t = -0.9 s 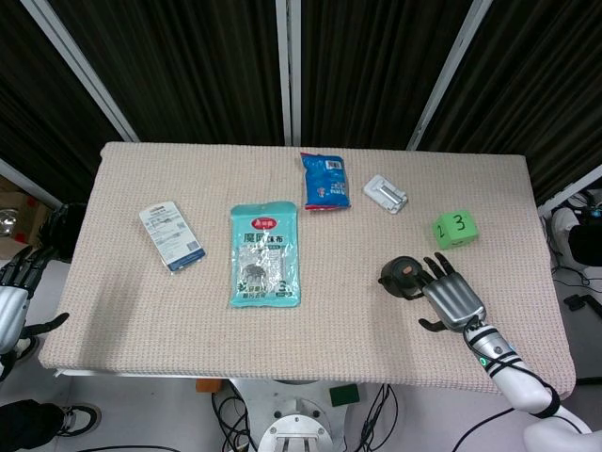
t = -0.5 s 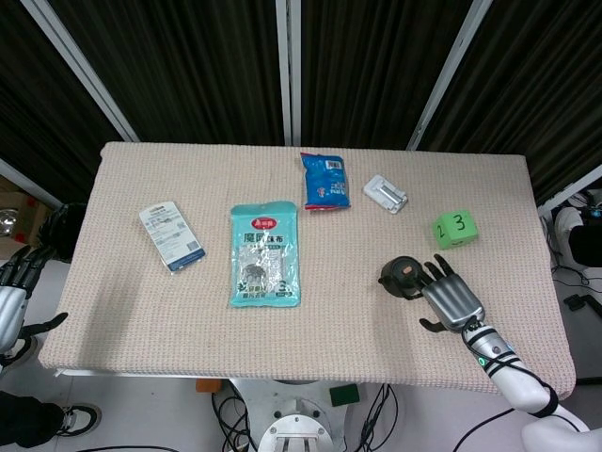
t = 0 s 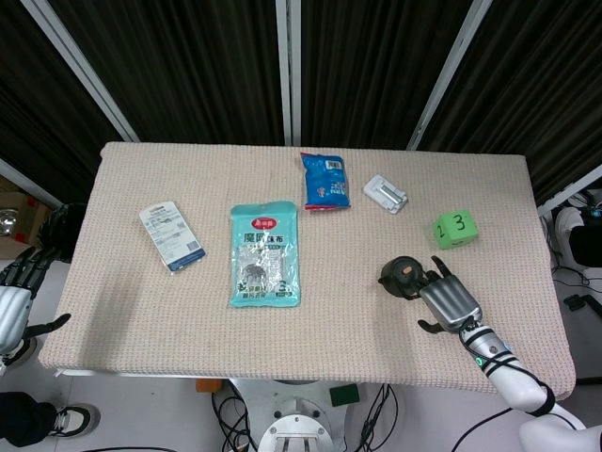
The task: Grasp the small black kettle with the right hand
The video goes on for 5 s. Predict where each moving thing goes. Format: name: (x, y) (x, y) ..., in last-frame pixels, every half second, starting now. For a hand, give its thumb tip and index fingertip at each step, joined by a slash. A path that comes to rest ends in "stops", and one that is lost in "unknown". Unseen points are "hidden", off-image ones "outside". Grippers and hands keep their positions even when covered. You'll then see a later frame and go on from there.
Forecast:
right robot hand: (420, 322)/(414, 285) (416, 324)/(410, 291) (415, 327)/(409, 295) (413, 328)/(409, 299) (412, 326)/(410, 300) (405, 316)/(412, 300) (397, 305)/(406, 294) (397, 291)/(403, 282) (398, 284)/(402, 274) (405, 280)/(398, 267) (404, 280)/(396, 266)

